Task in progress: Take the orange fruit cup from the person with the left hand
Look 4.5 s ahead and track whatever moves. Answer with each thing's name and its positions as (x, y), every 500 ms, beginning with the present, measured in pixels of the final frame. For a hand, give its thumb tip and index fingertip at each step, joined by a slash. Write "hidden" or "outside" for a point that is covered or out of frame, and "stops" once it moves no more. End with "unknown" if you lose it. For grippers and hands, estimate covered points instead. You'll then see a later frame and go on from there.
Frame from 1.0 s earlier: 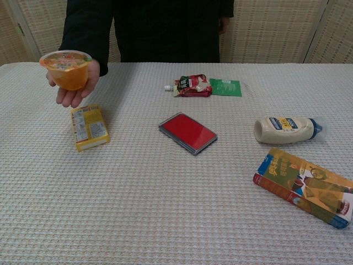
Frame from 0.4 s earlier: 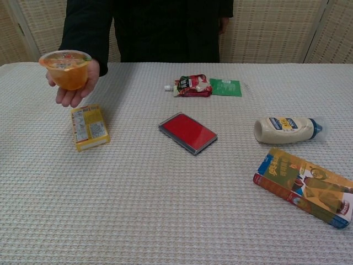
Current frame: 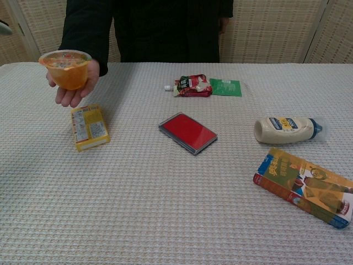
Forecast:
orange fruit cup: (67, 68) (69, 69) (71, 68) (72, 71) (71, 63) (50, 66) (18, 104) (23, 129) (36, 137) (31, 142)
robot hand: (0, 94)/(12, 33) (49, 92)/(85, 29) (67, 88)/(104, 39) (74, 87)/(101, 56) (78, 79)/(100, 55) (59, 83)/(82, 56) (25, 119)/(51, 93) (33, 143)/(53, 117) (29, 150)/(55, 101) outside
human hand on the left: (52, 86)/(58, 103) (55, 87)/(61, 104) (57, 88)/(63, 104) (58, 89)/(65, 107) (58, 87)/(65, 104) (58, 86)/(66, 102) (57, 86)/(65, 101) (58, 84)/(66, 99) (57, 82)/(65, 97) (59, 81)/(67, 96)

